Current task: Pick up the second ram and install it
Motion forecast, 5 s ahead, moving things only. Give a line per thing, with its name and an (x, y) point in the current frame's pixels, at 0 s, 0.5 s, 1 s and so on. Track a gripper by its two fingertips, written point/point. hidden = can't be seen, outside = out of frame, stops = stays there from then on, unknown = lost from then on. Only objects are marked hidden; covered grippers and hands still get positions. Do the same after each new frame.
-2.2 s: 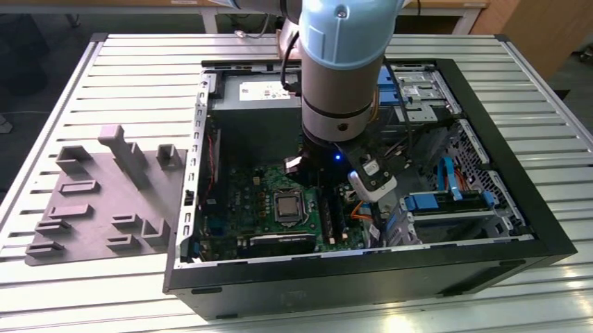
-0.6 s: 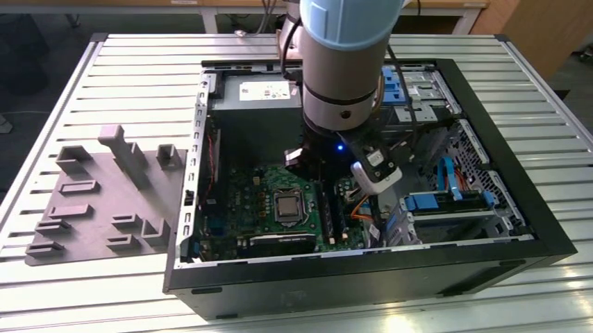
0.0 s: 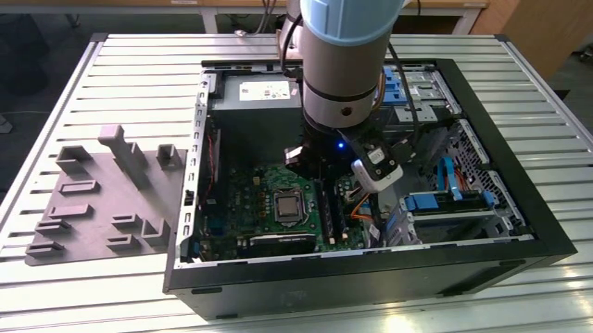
gripper: (331, 186)/(325, 187) (331, 186)/(325, 187) (331, 186)/(325, 187) (328, 187)/(328, 187) (328, 187)/(327, 187) (327, 187)/(327, 187) (327, 186)/(327, 186) (327, 183)/(327, 183) (326, 178)/(326, 178) (326, 173)/(325, 173) (325, 170)/(325, 170)

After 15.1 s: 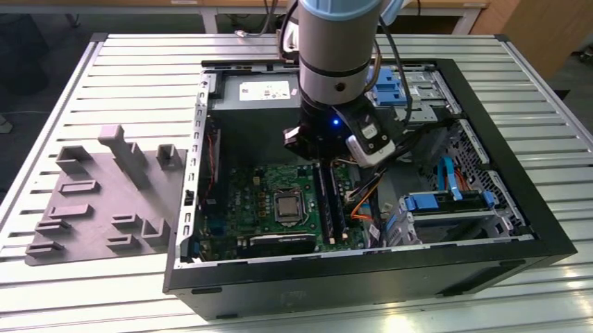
gripper: (326, 168)/(325, 168) (326, 170)/(325, 170) (326, 171)/(326, 171) (326, 172)/(325, 172) (326, 173)/(325, 173) (326, 175)/(325, 175) (326, 177)/(325, 177) (326, 178)/(325, 178) stops

